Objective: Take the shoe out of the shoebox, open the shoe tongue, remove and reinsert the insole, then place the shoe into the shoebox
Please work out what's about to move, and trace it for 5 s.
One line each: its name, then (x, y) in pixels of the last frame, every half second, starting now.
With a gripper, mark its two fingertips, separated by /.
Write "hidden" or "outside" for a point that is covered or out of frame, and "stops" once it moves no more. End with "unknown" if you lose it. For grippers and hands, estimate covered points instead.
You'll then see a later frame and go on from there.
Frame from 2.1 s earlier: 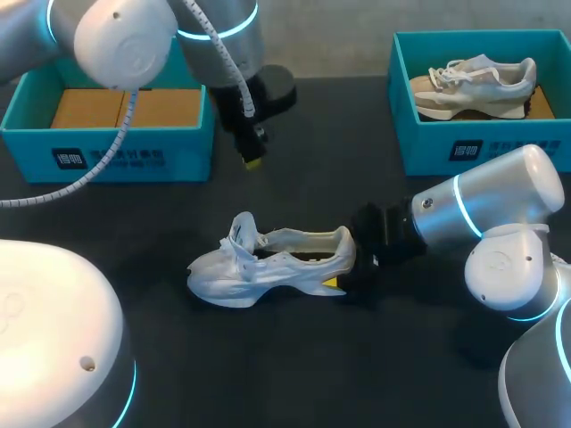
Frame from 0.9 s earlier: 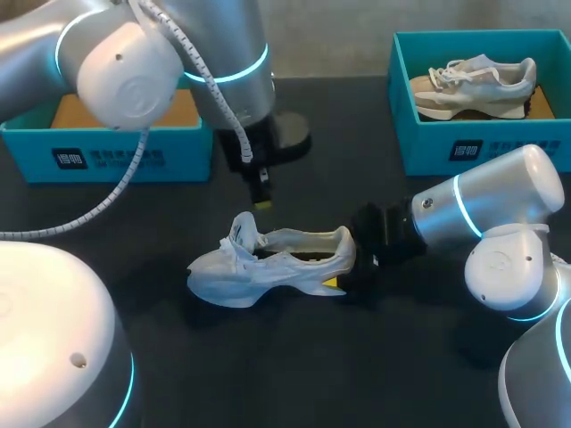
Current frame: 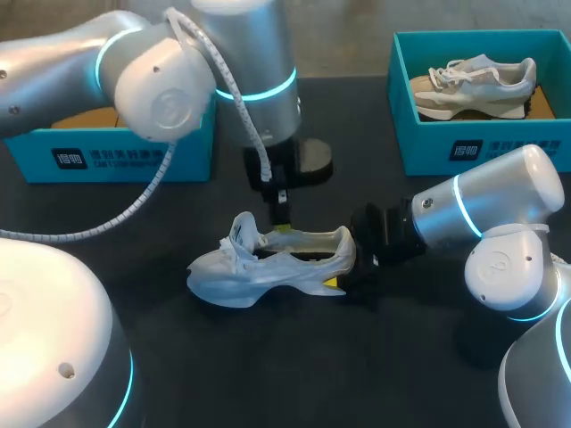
blue and black insole: (273, 266) (273, 266) (273, 266) (273, 266) (273, 266) (273, 266) (273, 266) (273, 262) (274, 257) (275, 253) (277, 249)
robot's left gripper: (282, 227)/(282, 228) (295, 240)/(295, 240) (299, 252)/(299, 252) (299, 266)/(299, 267) (295, 265)/(292, 279) (294, 263)/(292, 278) (292, 268)/(292, 271) (291, 259)/(291, 260) (287, 242)/(287, 244) (286, 233)/(286, 234) (283, 231)/(283, 232)

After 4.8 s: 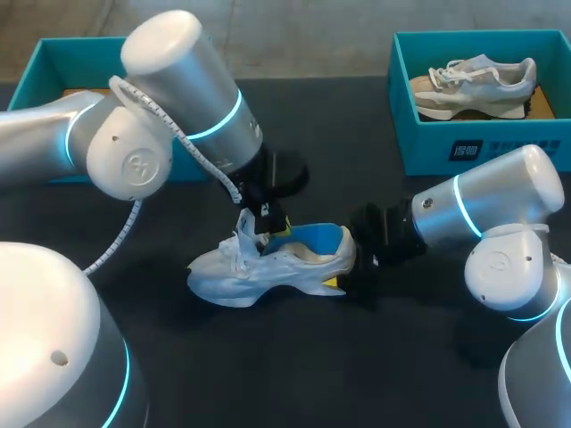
blue and black insole: (276, 251) (279, 245) (281, 247) (281, 245) (281, 244) (282, 243) (288, 237) (294, 225) (307, 193) (317, 162) (325, 138)
robot's left gripper: (286, 232)/(286, 233) (289, 227)/(289, 228) (299, 227)/(299, 231) (299, 218)/(300, 234) (294, 219)/(295, 233) (301, 222)/(301, 234) (309, 227)/(309, 229) (312, 209)/(312, 210) (324, 174)/(324, 176) (333, 140)/(333, 141) (332, 113)/(332, 114)

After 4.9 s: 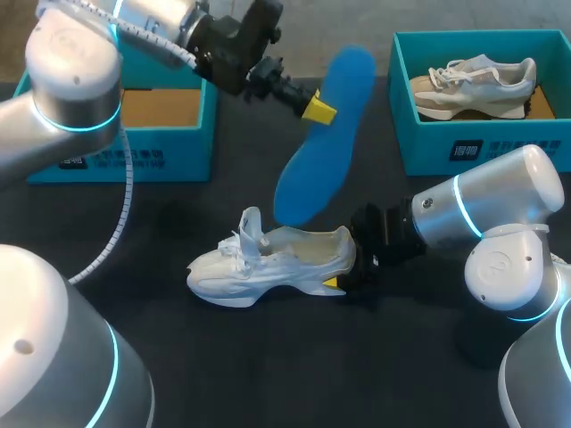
blue and black insole: (325, 139) (326, 135) (325, 128) (336, 124) (347, 122) (356, 132) (364, 146) (367, 152) stops
robot's left gripper: (333, 115)/(333, 116) (335, 110)/(334, 111) (334, 101)/(333, 102) (340, 84)/(340, 84) (348, 80)/(347, 79) (359, 89)/(358, 89) (365, 103)/(364, 103) (369, 112)/(368, 112) stops
robot's right gripper: (326, 284)/(326, 251) (326, 284)/(326, 251) (326, 284)/(326, 251) (326, 284)/(326, 251) (326, 284)/(326, 251) (326, 284)/(326, 251) (326, 284)/(326, 251) (326, 284)/(326, 251) (326, 284)/(326, 251) (326, 288)/(326, 248) (331, 280)/(332, 240)

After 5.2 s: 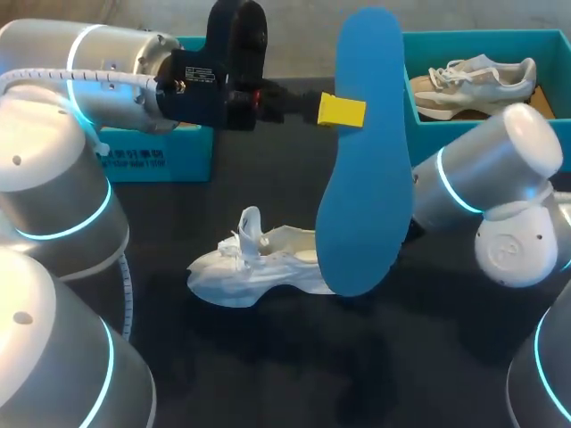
robot's right gripper: (332, 276)/(335, 236) (333, 269)/(338, 228) (331, 263)/(334, 221) (331, 263)/(334, 220) (331, 261)/(334, 220) (331, 259)/(333, 218) (330, 257)/(332, 217) (312, 244)/(311, 205) (300, 252)/(297, 215) (293, 252)/(292, 231) (294, 246)/(294, 244)

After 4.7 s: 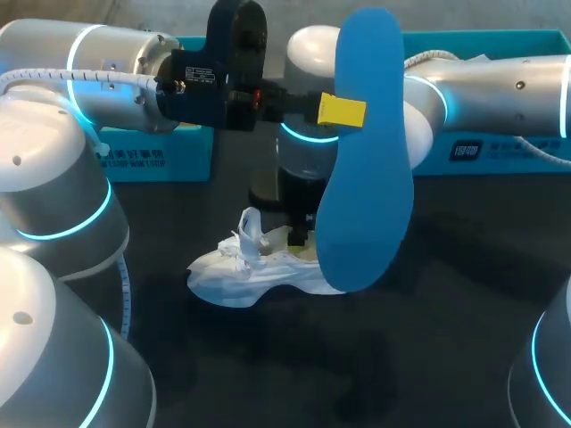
white sneaker: (271, 266) (267, 259) (266, 252) (278, 246) (292, 239) (296, 240) (295, 247) stops
robot's right gripper: (294, 250)/(293, 239) (294, 246)/(294, 244) (294, 239)/(294, 238) (296, 248)/(297, 247) (308, 243)/(310, 243) (311, 248)/(313, 248) (309, 254)/(311, 254) (291, 246)/(322, 248) (289, 244)/(334, 247) (283, 221)/(326, 229) (298, 164)/(334, 185)

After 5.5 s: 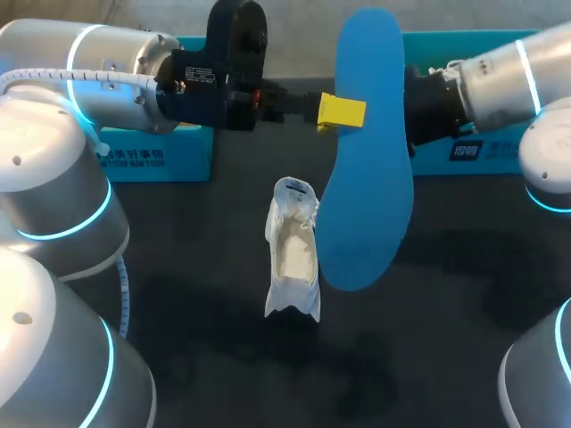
blue and black insole: (366, 153) (366, 153) (366, 153) (366, 153) (357, 151) (328, 144) (318, 142) (316, 147) (313, 153) (310, 158) (308, 161)
robot's left gripper: (366, 114)/(365, 113) (366, 114)/(365, 113) (366, 114)/(365, 113) (366, 114)/(365, 113) (358, 125)/(357, 125) (322, 135)/(321, 137) (317, 134)/(316, 137) (310, 144)/(309, 147) (305, 145)/(305, 147) (298, 160)/(298, 162) (302, 176)/(301, 177)
robot's right gripper: (319, 128)/(342, 159) (324, 124)/(341, 155) (341, 115)/(350, 154) (355, 110)/(357, 148) (356, 112)/(358, 150) (356, 112)/(359, 150) (356, 112)/(359, 150) (356, 112)/(359, 149) (356, 111)/(359, 149) (356, 111)/(359, 149) (348, 116)/(352, 153)

